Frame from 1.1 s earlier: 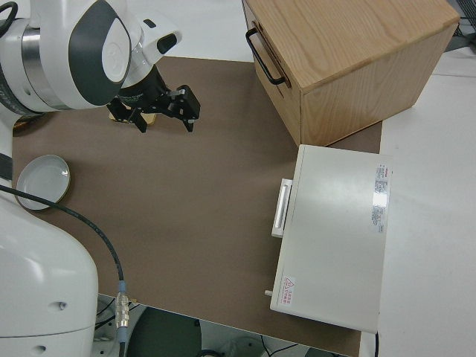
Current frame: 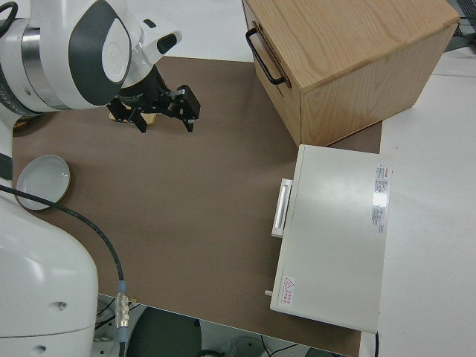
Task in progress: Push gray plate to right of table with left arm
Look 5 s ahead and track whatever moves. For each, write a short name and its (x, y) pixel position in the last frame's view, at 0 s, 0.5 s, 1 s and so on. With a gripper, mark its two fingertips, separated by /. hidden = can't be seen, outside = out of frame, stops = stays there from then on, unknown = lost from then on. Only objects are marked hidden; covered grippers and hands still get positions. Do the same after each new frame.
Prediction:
gray plate: (43, 182) (43, 182) (43, 182) (43, 182) (43, 182) (43, 182) (43, 182) (44, 183) (44, 183) (45, 183) (57, 187)
left gripper: outside outside outside outside outside (26, 178)/(27, 174) (27, 179)/(28, 176) (28, 181)/(29, 177) (29, 183)/(30, 179) (28, 182)/(29, 179) (39, 187)/(40, 183)

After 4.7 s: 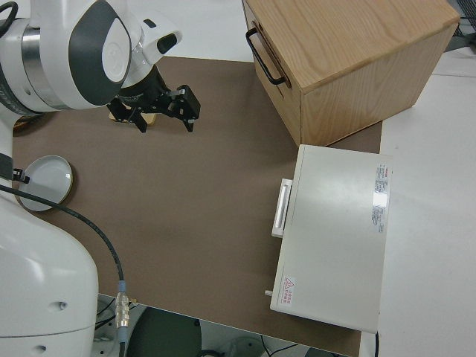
gray plate: (45, 183) (62, 189) (79, 195) (105, 202) (135, 209) (160, 214) (173, 216) stops
left gripper: (28, 182)/(29, 178) (44, 189)/(45, 186) (60, 196)/(61, 193) (84, 204)/(84, 199) (113, 213)/(114, 205) (136, 219)/(138, 209) (148, 219)/(150, 210) (145, 211)/(148, 204) (129, 196)/(131, 190) (74, 162)/(76, 157) (41, 142)/(42, 138)

